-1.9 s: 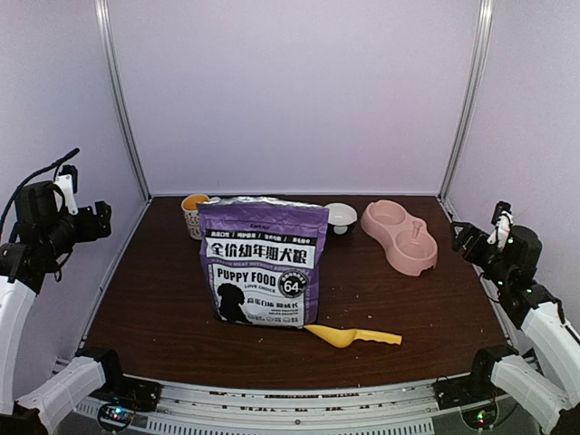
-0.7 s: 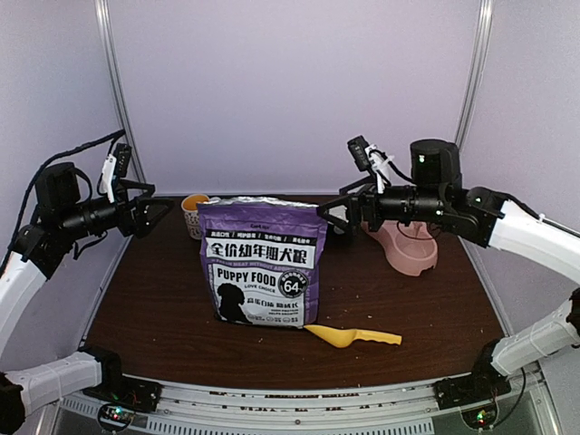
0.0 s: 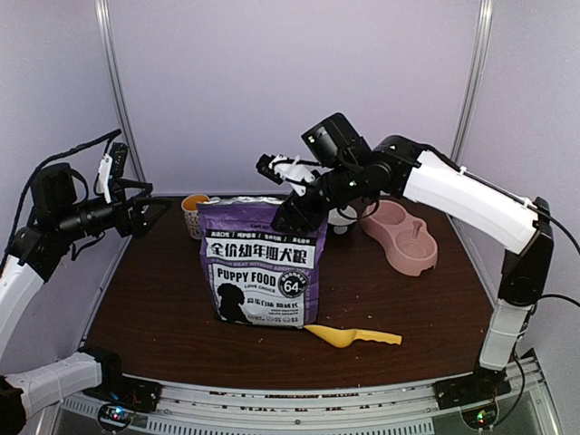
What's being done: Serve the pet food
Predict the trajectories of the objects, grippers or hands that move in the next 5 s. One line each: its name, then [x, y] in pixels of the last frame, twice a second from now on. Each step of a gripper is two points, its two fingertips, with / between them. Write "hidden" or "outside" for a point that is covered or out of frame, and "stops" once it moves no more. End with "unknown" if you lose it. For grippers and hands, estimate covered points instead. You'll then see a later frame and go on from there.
purple puppy food bag: [262, 261] [273, 258] [290, 251] [316, 239] [327, 234] [327, 234] [326, 234] [311, 239] [295, 252] [298, 255] [302, 257]
yellow plastic scoop: [350, 337] [349, 340] [349, 346] [352, 356] [352, 355] [351, 346] [349, 340] [348, 346] [350, 355] stops
left gripper: [172, 202]/[169, 200] [171, 202]/[167, 200] [170, 202]/[166, 200] [172, 202]/[168, 200] [173, 202]/[169, 200] [174, 202]/[170, 200] [175, 202]/[171, 200] [175, 202]/[171, 200] [176, 203]/[172, 201] [186, 205]/[182, 203] [196, 208]/[193, 206]
right gripper: [272, 227]/[280, 219] [285, 213]/[290, 208] [292, 195]/[295, 192] [288, 171]/[291, 167] [294, 166]/[297, 162] [308, 176]/[310, 172] [318, 184]/[321, 181] [296, 192]/[301, 188] [289, 196]/[294, 193] [294, 198]/[298, 194] [299, 199]/[303, 195]

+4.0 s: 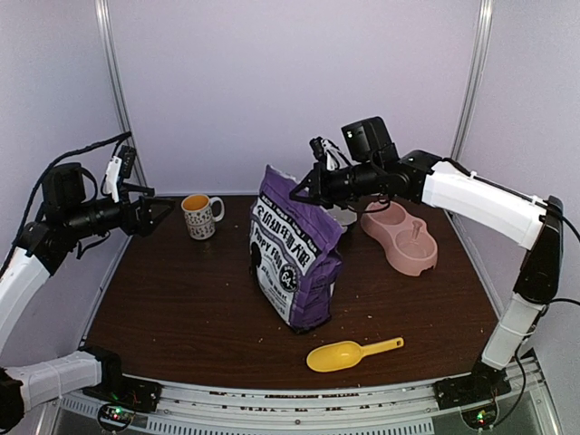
purple puppy food bag: [295, 253] [299, 255] [303, 257] [307, 260] [311, 262] [315, 264] [319, 266] [323, 269] [327, 271] [331, 273] [334, 275]
left gripper: [176, 203]/[172, 201] [186, 206]/[183, 203] [197, 208]/[194, 206] [208, 211]/[205, 208] [218, 213]/[216, 210] [229, 216]/[226, 213] [239, 218]/[237, 215] [250, 221]/[248, 217] [260, 223]/[259, 219] [271, 226]/[270, 222] [278, 227]/[278, 223]
right gripper: [289, 197]/[294, 193] [294, 198]/[299, 194] [299, 199]/[304, 195] [305, 200]/[309, 196] [310, 201]/[314, 197] [315, 202]/[319, 198] [320, 203]/[324, 199] [325, 204]/[329, 200] [331, 205]/[334, 201] [336, 206]/[339, 202] [339, 207]/[342, 203]

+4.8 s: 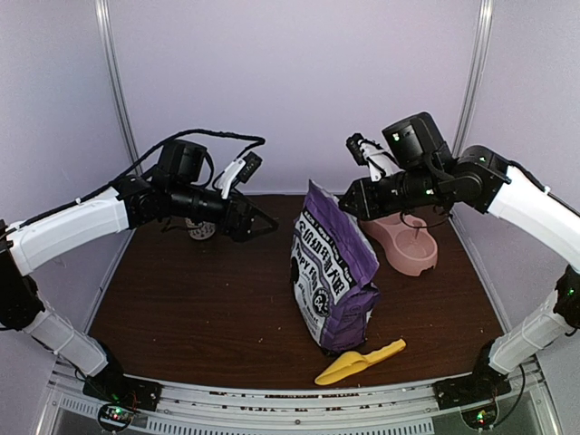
left gripper: [277, 227]/[276, 223] [280, 227]/[279, 222] [283, 226]/[282, 221] [286, 225]/[285, 220] [288, 224]/[288, 219] [291, 223]/[290, 219] [294, 222]/[293, 218] [296, 221]/[296, 217] [299, 220]/[299, 216] [302, 219]/[301, 215] [305, 218]/[304, 214]

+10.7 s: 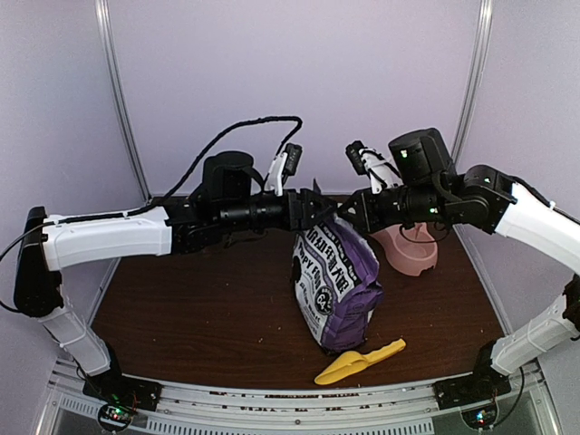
left gripper: [336, 208]/[336, 204] [336, 209]/[336, 205] [337, 210]/[336, 207] [337, 212]/[337, 208] [337, 213]/[337, 210] [337, 214]/[337, 211] [338, 216]/[337, 213] [338, 217]/[337, 214] [338, 218]/[337, 216] [335, 219]/[334, 216] [333, 219]/[332, 217]
right gripper: [337, 212]/[339, 209] [338, 212]/[340, 209] [339, 212]/[341, 209] [340, 212]/[341, 209] [340, 212]/[342, 208] [341, 211]/[343, 208] [342, 211]/[344, 208] [343, 211]/[345, 208] [343, 211]/[345, 207] [332, 207]/[334, 204] [325, 206]/[328, 203]

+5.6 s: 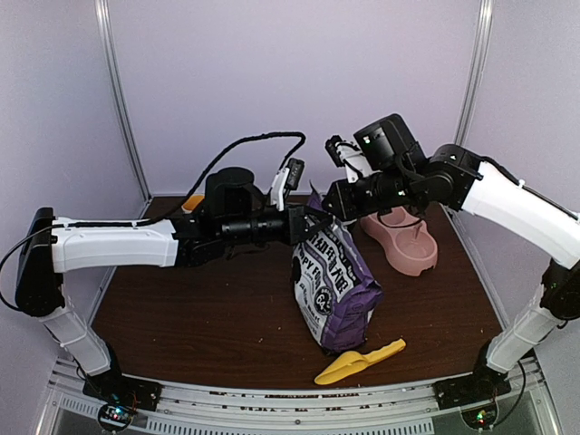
right gripper: [322, 206]/[324, 203] [321, 206]/[323, 202] [321, 205]/[324, 201] [326, 204]/[329, 199] [335, 203]/[338, 199] [338, 206]/[341, 203] [321, 221]/[324, 217] [320, 223]/[324, 218] [319, 225]/[323, 220] stops

